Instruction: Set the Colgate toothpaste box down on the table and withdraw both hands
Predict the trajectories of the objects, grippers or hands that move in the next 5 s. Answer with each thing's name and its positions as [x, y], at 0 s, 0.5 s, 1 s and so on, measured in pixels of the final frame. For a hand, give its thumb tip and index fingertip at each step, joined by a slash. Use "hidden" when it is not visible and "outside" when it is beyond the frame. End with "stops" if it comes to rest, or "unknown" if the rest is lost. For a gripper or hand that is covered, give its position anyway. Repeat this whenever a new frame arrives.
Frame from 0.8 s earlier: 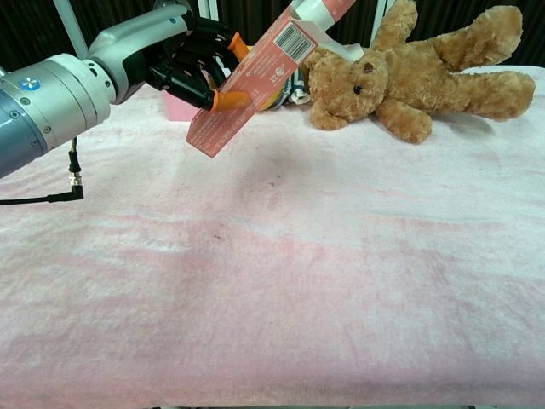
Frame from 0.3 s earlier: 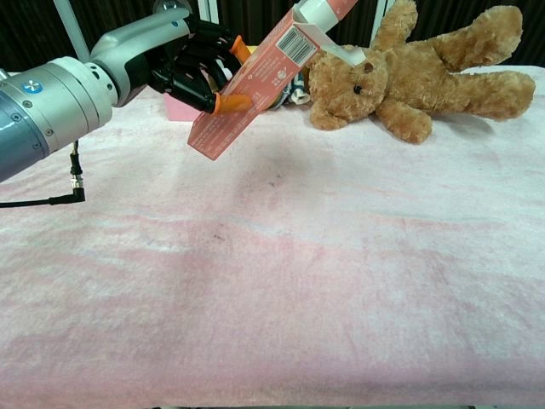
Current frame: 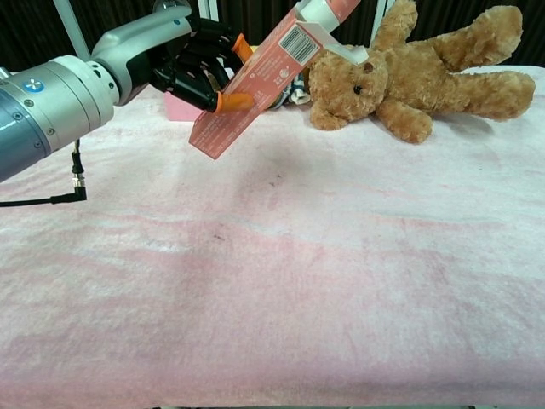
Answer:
pink Colgate toothpaste box: [255, 84] [255, 85] [267, 86] [278, 84] [286, 70] [279, 47] [253, 34] [232, 27] [227, 34] [224, 33] [205, 78]
left robot hand: [252, 101]/[254, 60] [254, 102]/[255, 61] [265, 102]/[265, 62] [275, 101]/[275, 61] [282, 88]/[279, 47] [279, 63]/[269, 23] [256, 46]/[243, 6] [235, 40]/[222, 1] [229, 46]/[215, 6] [226, 48]/[215, 3] [204, 96]/[202, 46]

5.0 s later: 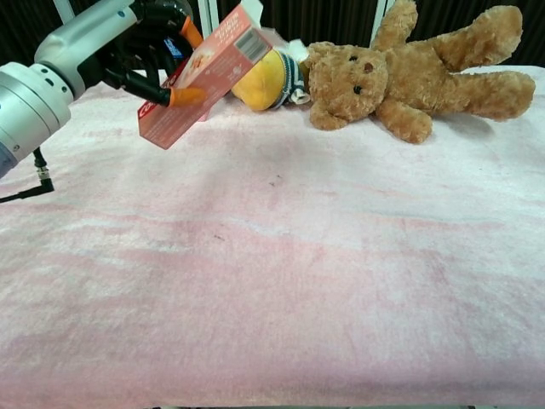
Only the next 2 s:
pink Colgate toothpaste box: [205, 78] [157, 163] [156, 188] stops
left robot hand: [204, 96]/[202, 46] [158, 176]/[168, 138] [141, 189]/[165, 114] outside outside

